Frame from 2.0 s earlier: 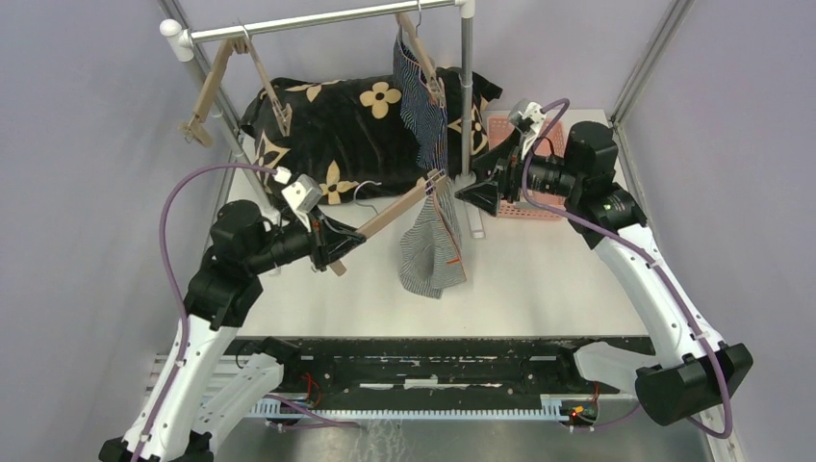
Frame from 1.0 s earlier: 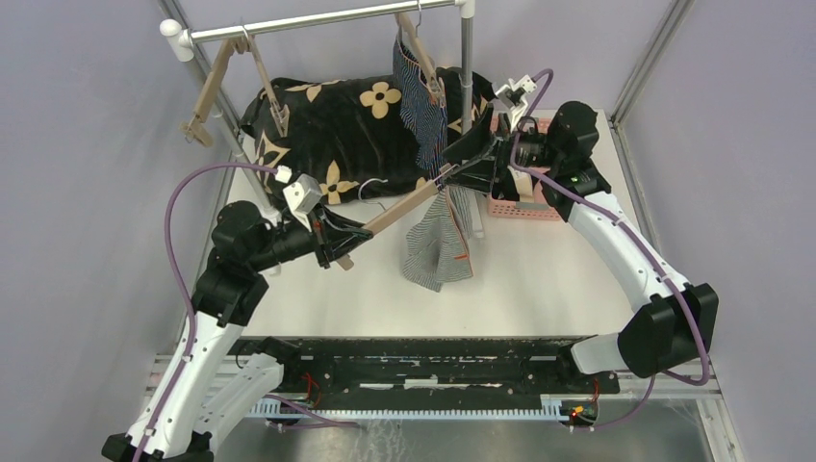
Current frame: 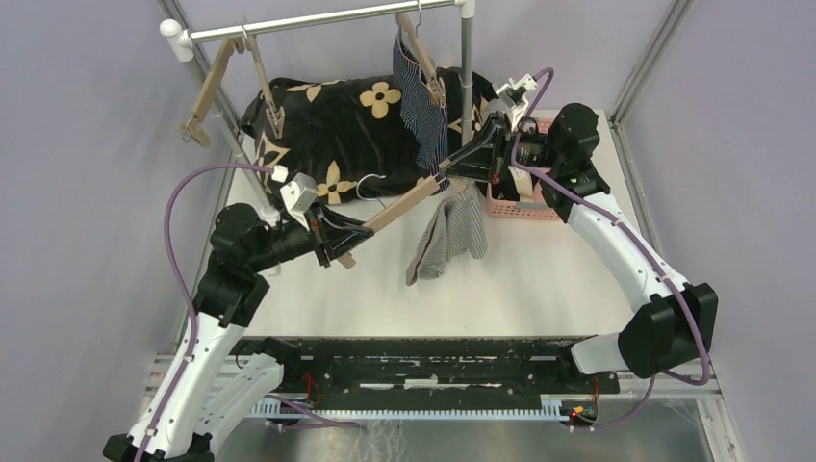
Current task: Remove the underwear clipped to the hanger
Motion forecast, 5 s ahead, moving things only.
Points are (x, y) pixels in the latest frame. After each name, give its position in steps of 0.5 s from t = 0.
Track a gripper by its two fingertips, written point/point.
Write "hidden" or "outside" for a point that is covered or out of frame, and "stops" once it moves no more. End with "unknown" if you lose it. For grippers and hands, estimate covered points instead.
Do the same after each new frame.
grey striped underwear: (450, 231) (447, 270) (451, 280) (451, 282) (451, 284) (450, 259) (495, 210) (501, 188) (511, 179) (520, 170) (520, 167)
wooden clip hanger: (394, 211) (375, 189) (338, 151) (324, 141) (323, 134) (317, 83) (322, 75) (317, 60) (312, 57) (306, 54) (303, 68)
robot's left gripper: (372, 227)/(373, 229) (368, 224)/(370, 226) (328, 179)/(330, 180) (318, 165)/(320, 166) (319, 148)/(321, 148) (311, 99)/(314, 99) (320, 93)/(322, 93) (311, 64)/(313, 64) (307, 61)/(309, 61) (305, 76)/(320, 75) (277, 78)/(296, 77)
robot's right gripper: (441, 168)/(441, 167) (444, 185)/(451, 157) (445, 226)/(469, 203) (438, 275)/(463, 252) (454, 287)/(455, 286) (459, 248)/(459, 248) (517, 188)/(517, 188) (554, 145)/(554, 145) (557, 142)/(557, 142) (544, 138)/(544, 138) (543, 142)/(543, 142)

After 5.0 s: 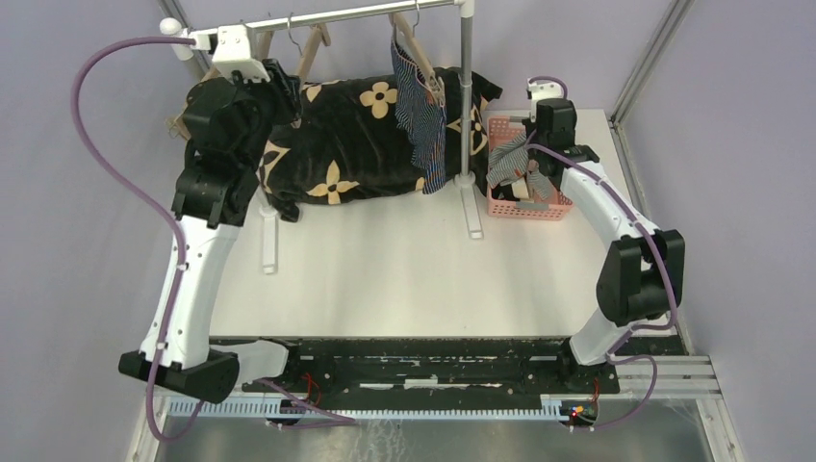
navy striped underwear: (420, 111) (423, 112) (422, 112) (423, 112) (422, 112) (414, 100) (407, 79) (413, 71) (407, 71) (392, 108) (383, 185)
wooden clip hanger: (418, 55) (421, 56) (420, 56) (421, 56) (421, 56) (415, 53) (407, 41) (398, 43) (384, 48) (372, 81) (368, 150)
robot's left gripper: (279, 79)/(298, 77) (284, 80)/(302, 81) (363, 56)/(381, 61) (394, 51)/(421, 55) (401, 39)/(429, 41) (402, 50)/(429, 51) (404, 61)/(414, 61) (400, 64)/(404, 64) (386, 56)/(390, 56) (370, 89)/(374, 89) (363, 182)/(366, 183)
robot's right gripper: (543, 142)/(543, 142) (548, 160)/(563, 160) (557, 154)/(576, 156) (551, 155)/(572, 157) (539, 160)/(557, 161) (536, 161)/(554, 161) (532, 162)/(549, 161) (522, 167)/(537, 165) (516, 170)/(531, 168) (520, 168)/(539, 165) (497, 164)/(525, 158)

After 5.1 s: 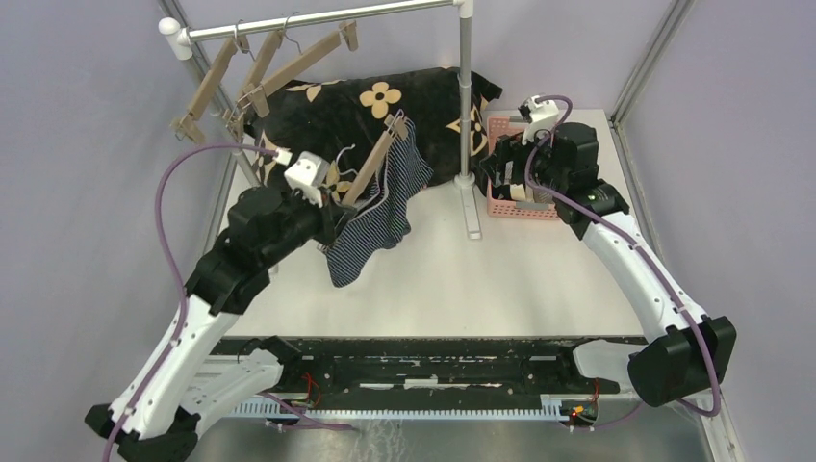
navy striped underwear: (380, 208) (400, 247) (409, 245) (414, 241) (414, 242) (404, 259) (376, 283) (373, 297) (412, 290) (405, 288) (412, 286)
wooden clip hanger: (367, 171) (389, 214) (397, 215) (398, 212) (398, 211) (398, 210) (400, 202) (409, 186) (421, 179) stops
robot's left gripper: (353, 207)/(356, 209) (369, 243)/(371, 245) (374, 246)/(376, 249) (376, 241)/(377, 243) (376, 240)/(378, 242) (376, 240)/(378, 242) (377, 238)/(379, 241) (393, 221)/(394, 223) (408, 213)/(409, 215) stops
robot's right gripper: (481, 162)/(508, 152) (450, 171)/(460, 149) (444, 168)/(446, 146) (437, 179)/(436, 157) (433, 180)/(431, 166) (432, 172)/(432, 166) (435, 176)/(436, 153) (434, 182)/(434, 158) (422, 182)/(422, 159) (417, 168)/(417, 155) (411, 165)/(411, 163)

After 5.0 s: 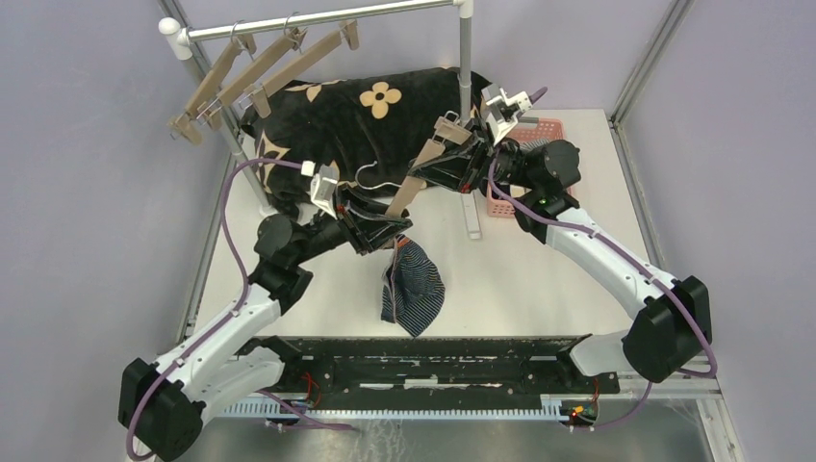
navy striped underwear: (413, 286) (413, 284) (414, 281) (416, 279) (416, 277) (414, 273) (413, 269) (417, 271) stops
robot's left gripper: (409, 212)/(412, 221) (390, 212)/(400, 230) (391, 217)/(402, 234) (395, 222)/(400, 231) (390, 212)/(400, 226) (387, 213)/(400, 231) (396, 222)/(398, 226) (387, 214)/(398, 233) (400, 223)/(401, 226) (388, 205)/(404, 238) (395, 206)/(407, 231)
robot's right gripper: (411, 166)/(410, 164) (410, 169)/(410, 166) (417, 165)/(417, 163) (416, 162)/(417, 160) (417, 159)/(417, 156) (417, 153)/(418, 150) stops

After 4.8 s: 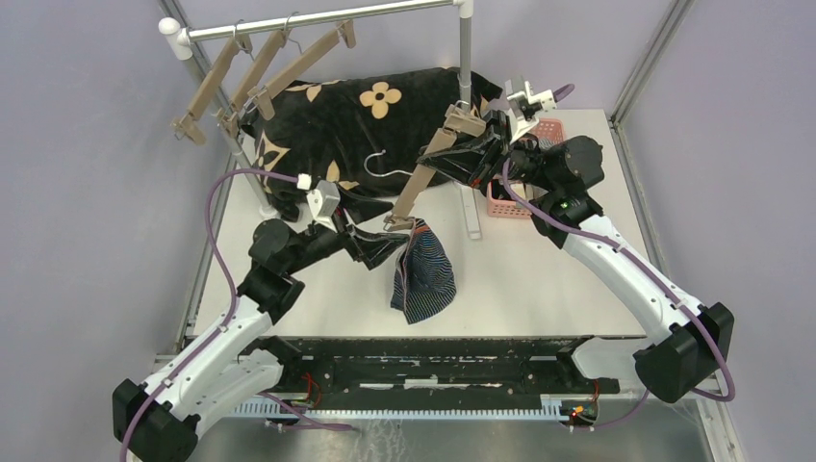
navy striped underwear: (423, 273) (425, 276) (435, 288) (435, 288) (435, 288) (435, 288) (435, 288) (435, 288) (434, 289) (425, 292) (418, 289)
wooden clip hanger: (423, 168) (426, 164) (431, 158) (430, 167) (430, 167) (429, 168) (389, 121) (383, 145) (385, 111) (388, 82) (369, 65)
robot's left gripper: (394, 205)/(409, 234) (409, 215)/(409, 216) (405, 205)/(410, 217) (391, 192)/(403, 223) (404, 191)/(414, 216) (416, 206)/(416, 207) (377, 163)/(377, 164) (370, 188)/(371, 188) (376, 143)/(377, 143) (382, 117)/(383, 117) (367, 90)/(368, 90)
robot's right gripper: (421, 153)/(421, 150) (423, 150)/(423, 147) (426, 148)/(426, 145) (424, 155)/(424, 152) (422, 157)/(422, 154) (420, 155)/(420, 152) (433, 186)/(443, 170) (459, 235)/(472, 225) (451, 281)/(465, 270) (432, 308)/(447, 297) (435, 299)/(435, 299)

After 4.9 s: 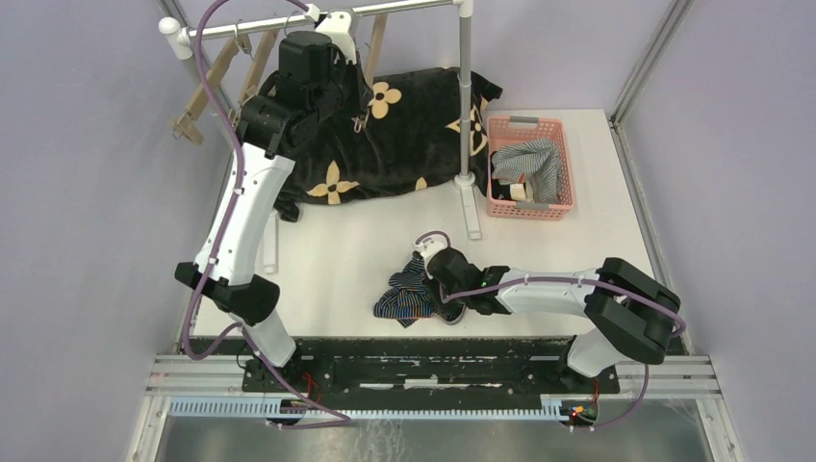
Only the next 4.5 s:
navy striped underwear: (416, 292) (440, 261) (460, 250) (473, 243) (477, 236) (484, 220) (511, 170) (508, 145) (524, 161) (525, 162)
wooden clip hanger: (370, 66) (367, 51) (363, 48) (363, 44) (364, 50) (353, 59) (345, 62) (353, 55) (346, 61) (351, 64)
robot's left gripper: (368, 93)/(369, 93) (366, 79)/(367, 79) (365, 70)/(365, 70) (367, 61)/(368, 61) (365, 77)/(377, 75) (345, 99)/(360, 98) (339, 165)/(354, 167) (358, 202)/(376, 208) (350, 207)/(369, 211) (330, 207)/(349, 210)
robot's right gripper: (432, 301)/(432, 301) (456, 265)/(456, 265) (486, 250)/(486, 250) (496, 249)/(496, 249) (498, 248)/(498, 248) (504, 222)/(504, 222) (536, 169)/(536, 169) (532, 137)/(532, 137) (528, 167)/(530, 167) (546, 129)/(582, 135)

